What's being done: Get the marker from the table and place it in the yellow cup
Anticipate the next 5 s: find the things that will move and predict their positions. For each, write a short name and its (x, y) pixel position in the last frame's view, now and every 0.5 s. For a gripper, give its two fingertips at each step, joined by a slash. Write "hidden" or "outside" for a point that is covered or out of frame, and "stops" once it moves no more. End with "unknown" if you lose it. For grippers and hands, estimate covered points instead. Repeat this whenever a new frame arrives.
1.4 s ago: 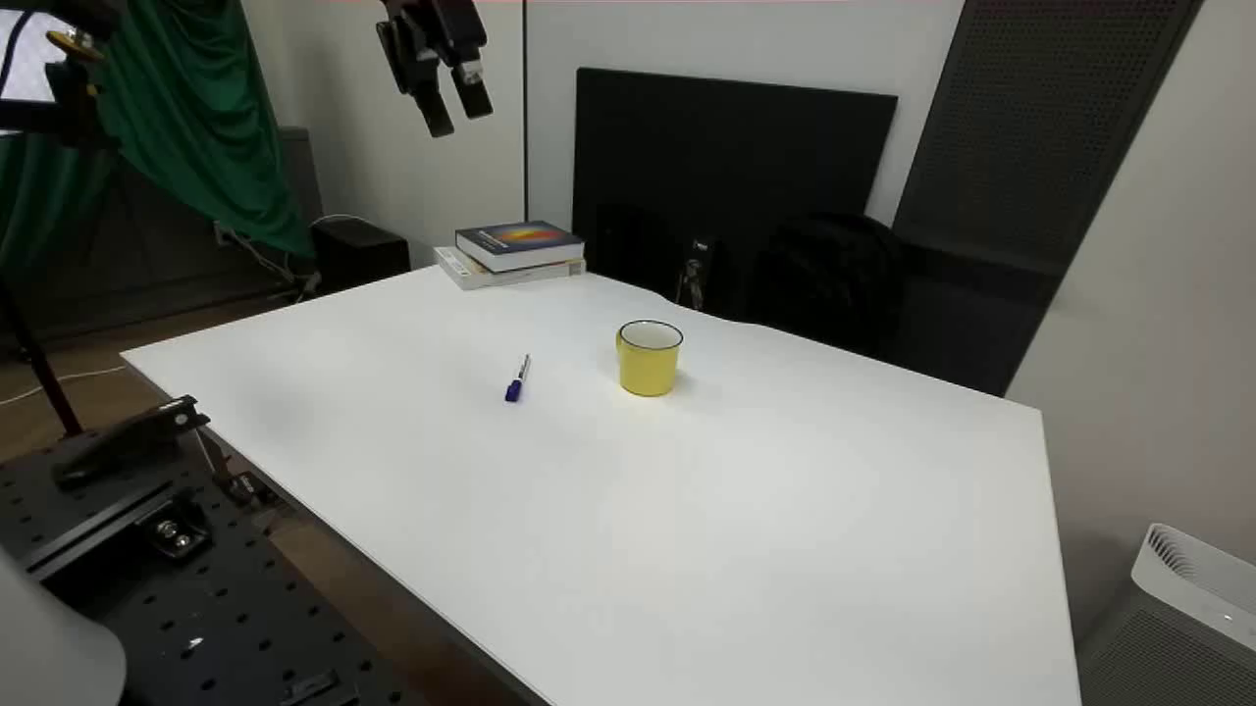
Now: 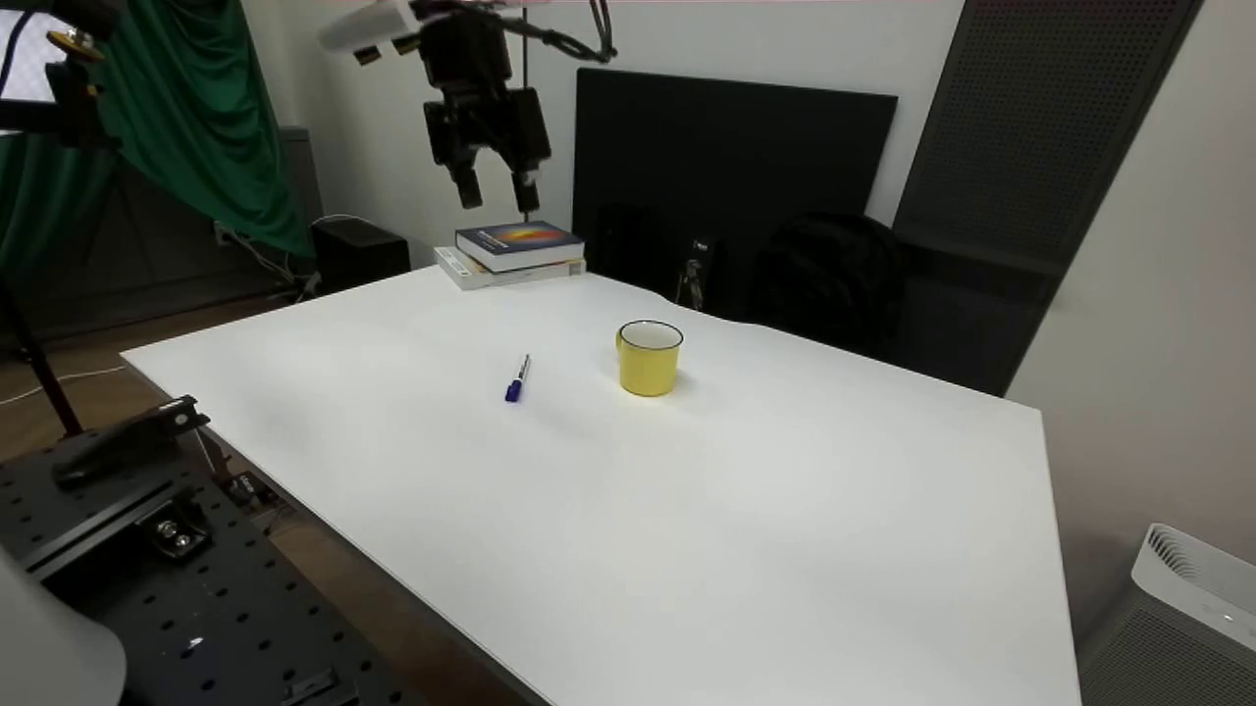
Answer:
gripper: (529, 204)/(476, 202) (559, 285)/(504, 267) (575, 288)/(515, 277) (556, 266)/(496, 261) (553, 264)/(494, 259) (553, 277)/(493, 271) (562, 317)/(505, 311) (561, 330)/(507, 324) (549, 339)/(496, 333) (546, 342)/(494, 338) (550, 350)/(499, 346)

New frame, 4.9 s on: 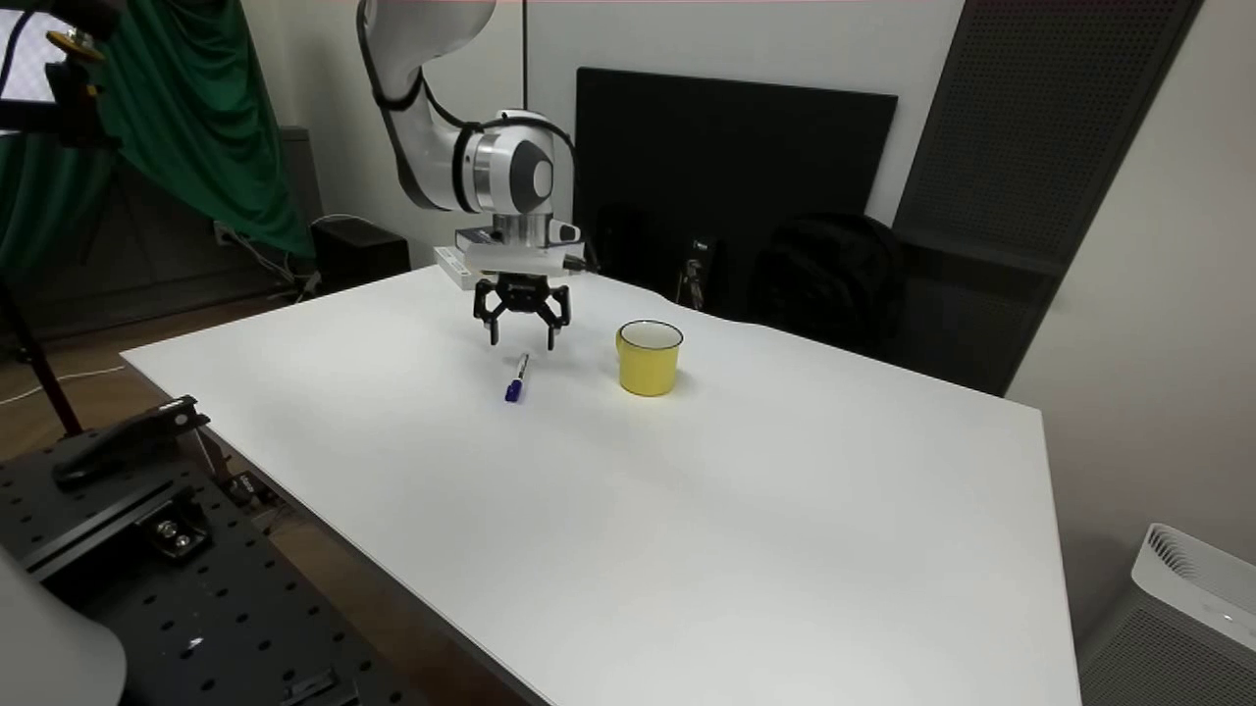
white marker with blue cap: (518, 378) (518, 378) (518, 378) (518, 378) (524, 378) (530, 380) (552, 364) (580, 336) (618, 320) (656, 304) (676, 293)
gripper: (550, 347)/(498, 343) (552, 355)/(501, 351) (551, 358)/(500, 355) (553, 362)/(501, 359) (551, 366)/(515, 364) (543, 366)/(533, 365) (562, 368)/(552, 367) (592, 328)/(582, 328) (628, 318)/(617, 319) (665, 303)/(654, 304) (695, 275)/(685, 278)

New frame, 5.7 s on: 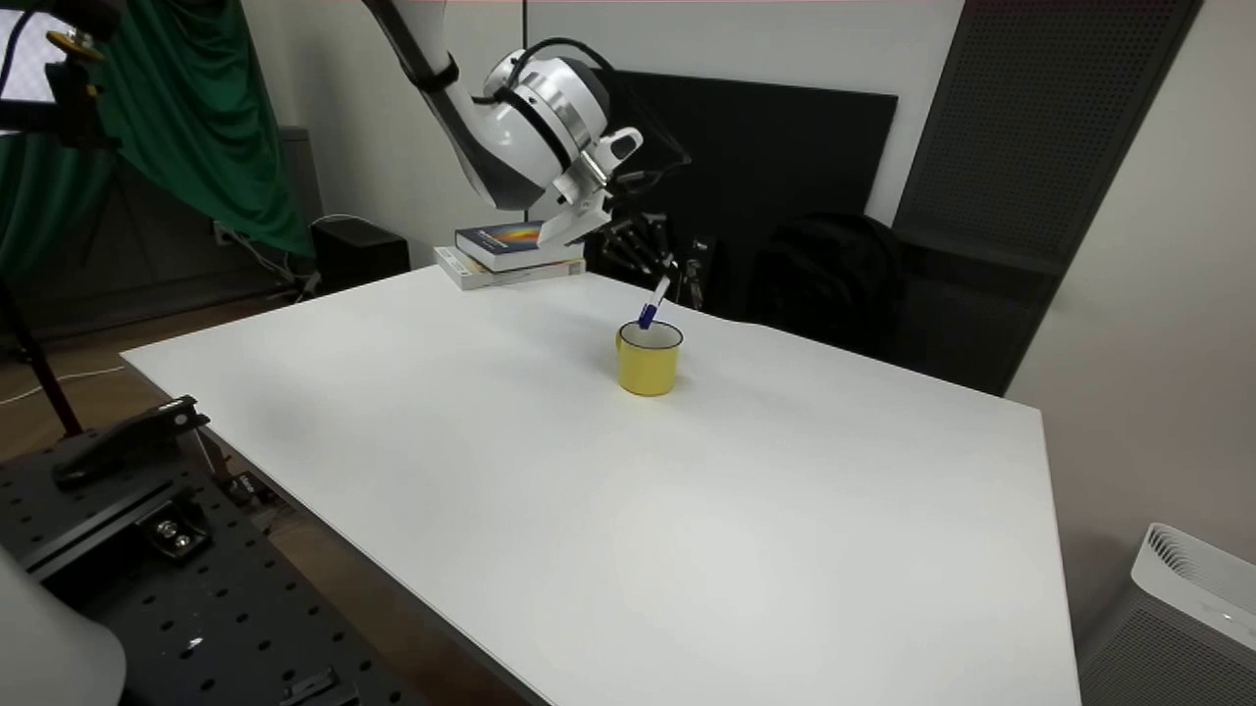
white marker with blue cap: (657, 298) (668, 302) (678, 312) (685, 309) (677, 297) (662, 304) (659, 315) (656, 327) (653, 339) stops
gripper: (673, 275)/(665, 277) (679, 274)/(672, 278) (689, 289)/(683, 292) (699, 284)/(693, 287) (688, 272)/(682, 275) (674, 281)/(668, 284) (668, 289)/(662, 292) (668, 297)/(656, 302) (671, 287)/(642, 300) (660, 280)/(627, 289) (645, 282)/(610, 281)

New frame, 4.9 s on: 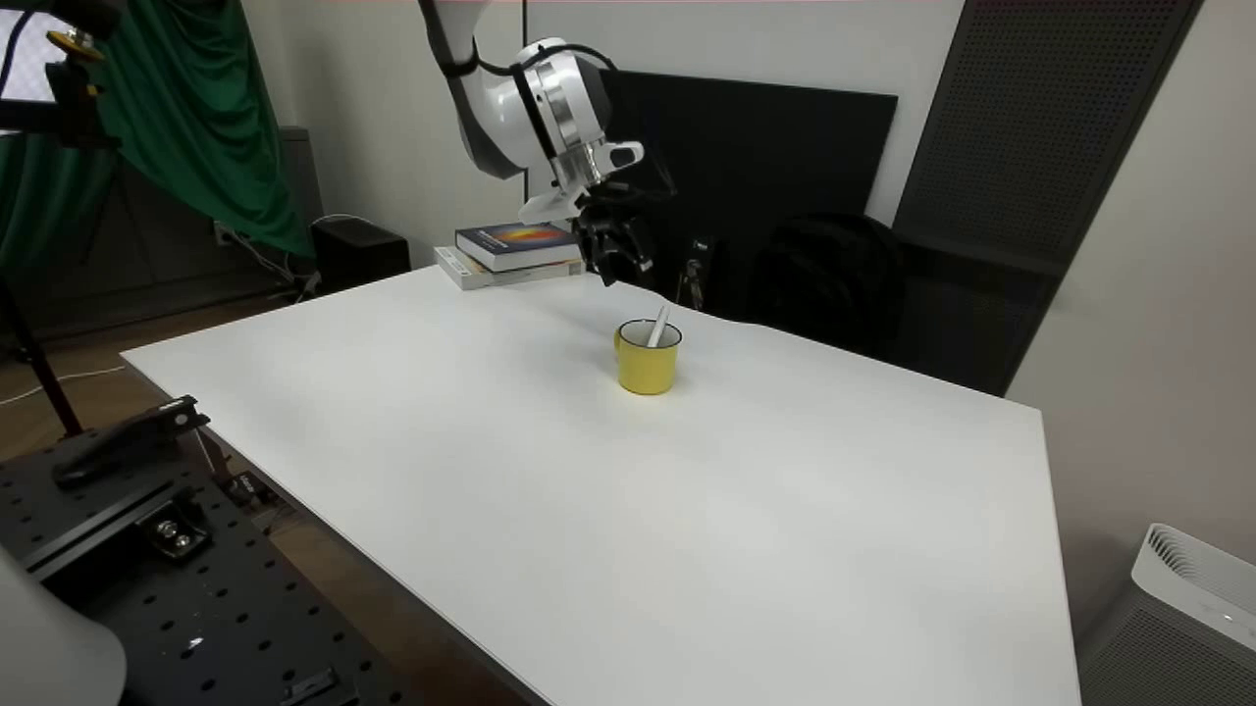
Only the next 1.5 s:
gripper: (648, 283)/(613, 283) (629, 277)/(592, 269) (617, 275)/(575, 264) unknown

